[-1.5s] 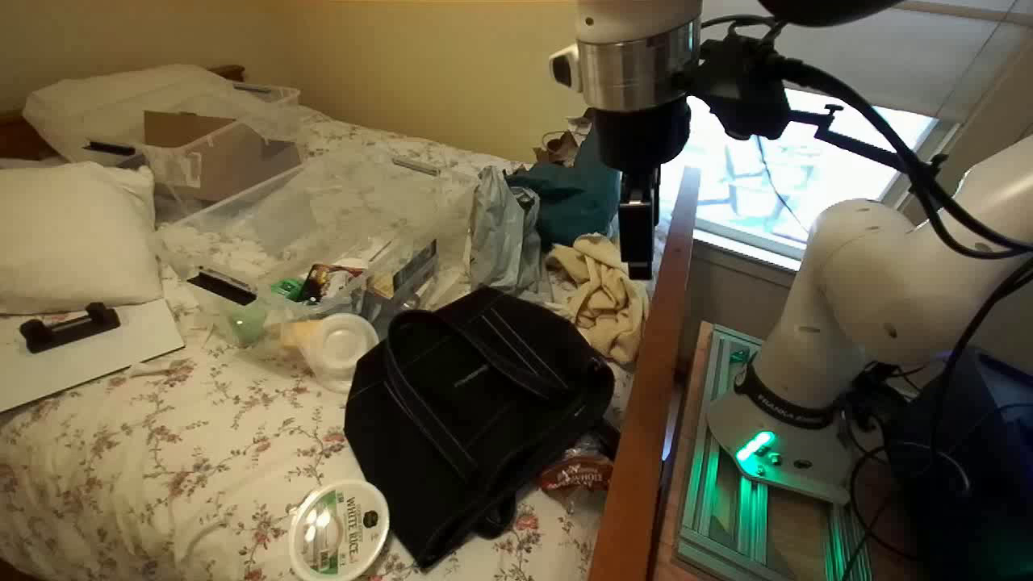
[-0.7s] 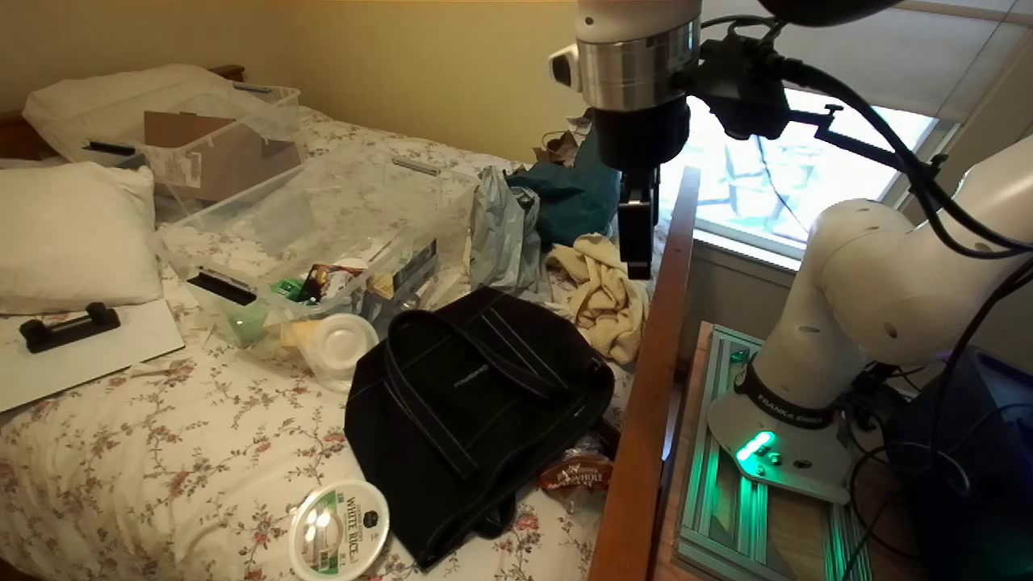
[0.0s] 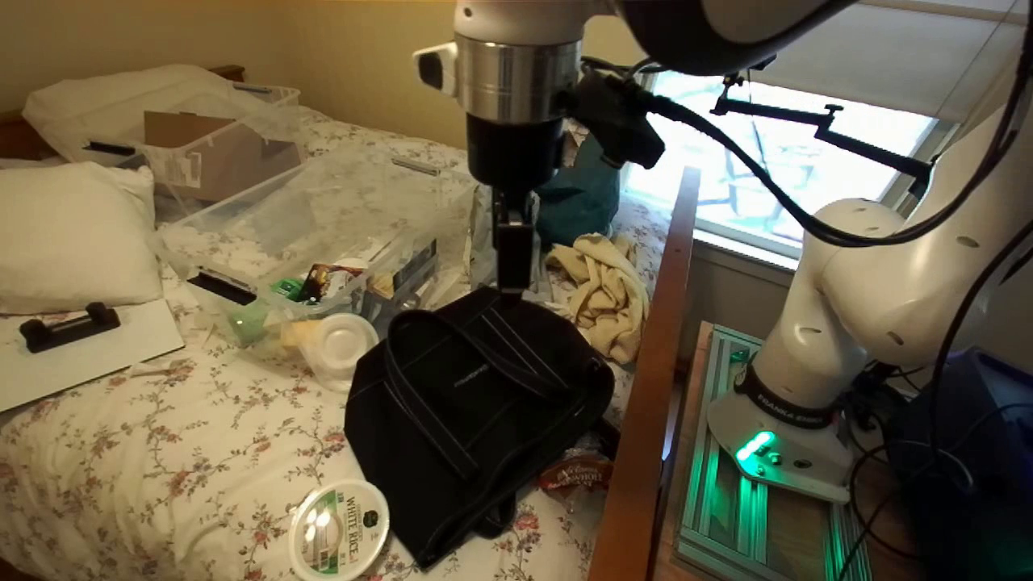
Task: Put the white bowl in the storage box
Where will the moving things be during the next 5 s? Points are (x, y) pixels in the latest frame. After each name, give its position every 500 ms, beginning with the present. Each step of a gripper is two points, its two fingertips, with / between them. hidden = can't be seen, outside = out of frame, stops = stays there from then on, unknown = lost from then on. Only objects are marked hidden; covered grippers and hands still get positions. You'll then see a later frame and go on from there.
gripper: (506, 244)/(508, 298) (442, 293)/(461, 342) (436, 296)/(459, 342) (420, 322)/(438, 368) (374, 382)/(379, 430) (357, 443)/(361, 491) (347, 456)/(351, 503) (350, 455)/(352, 500) (339, 460)/(340, 502) (335, 469)/(336, 509) (333, 476)/(333, 515)

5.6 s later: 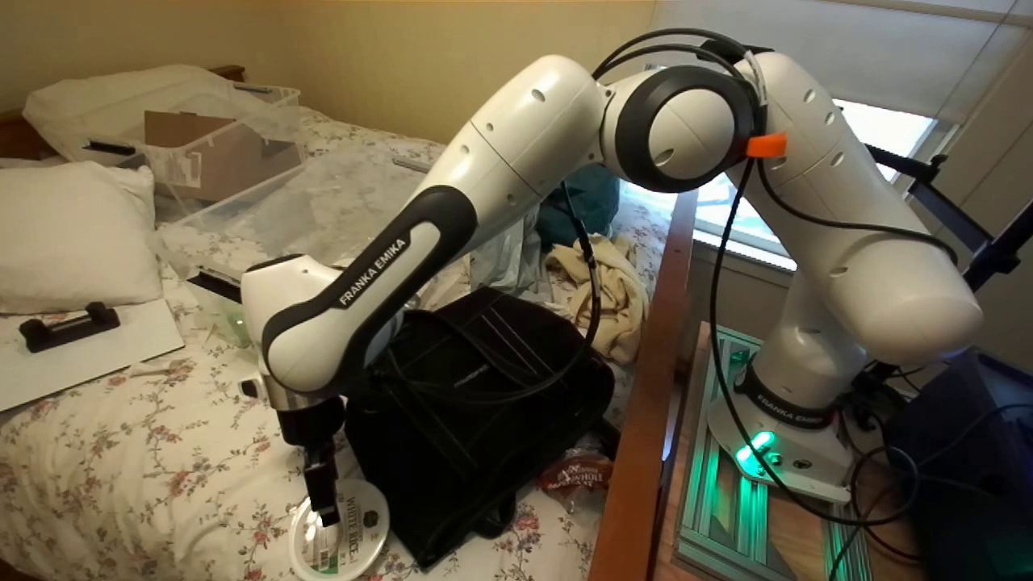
gripper: (333, 479)/(333, 519) (331, 481)/(331, 521) (317, 477)/(315, 517) (300, 483)/(300, 526) (292, 498)/(293, 533) (290, 494)/(291, 532) (293, 500)/(293, 526) (294, 504)/(294, 523) (294, 513)/(294, 513) (288, 508)/(288, 508) (292, 491)/(292, 491)

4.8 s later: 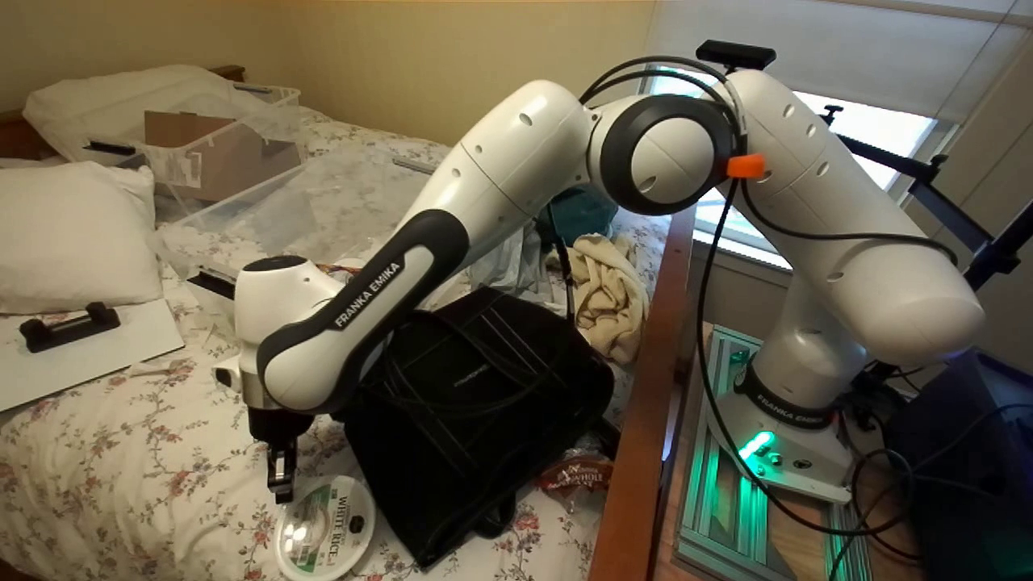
white rice bowl: (324, 528) (327, 525) (321, 526) (321, 523) (307, 516) (284, 502) (267, 467) (273, 441) (269, 424) (263, 411) (260, 381)
gripper: (286, 497)/(286, 498) (296, 484)/(296, 484) (293, 481)/(293, 481) (297, 479)/(297, 479) (284, 466)/(284, 466) (268, 457)/(267, 457) (256, 422)/(255, 422) (266, 396)/(266, 396) (263, 378)/(263, 378) (255, 364)/(255, 364) (257, 343)/(256, 343)

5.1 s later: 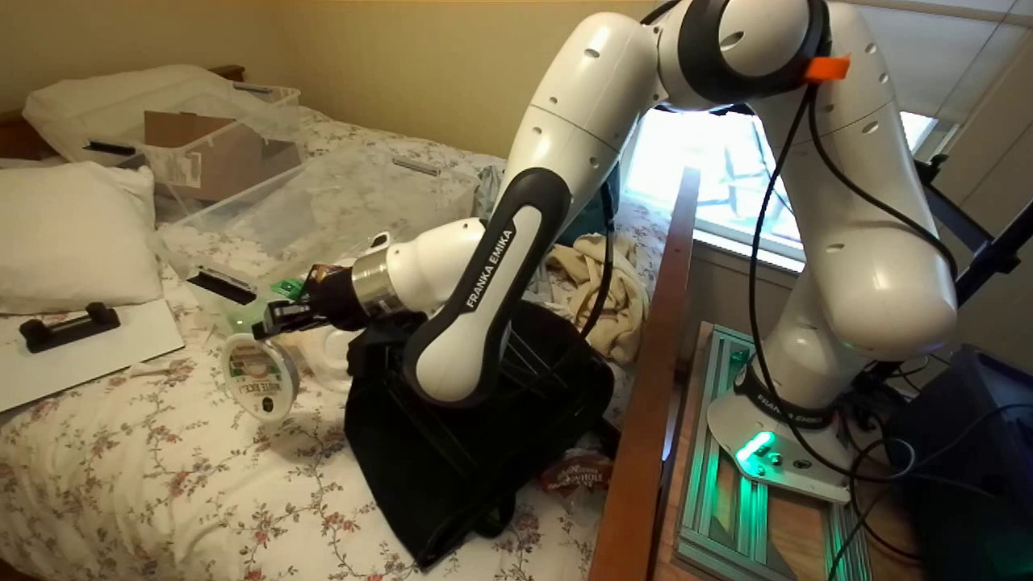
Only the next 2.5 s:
white rice bowl: (260, 376) (258, 331) (258, 286) (258, 241) (285, 229) (320, 298)
gripper: (255, 335)/(255, 335) (256, 287)/(255, 287) (253, 240)/(253, 239) (245, 185)/(245, 185) (283, 180)/(283, 180) (312, 208)/(304, 198)

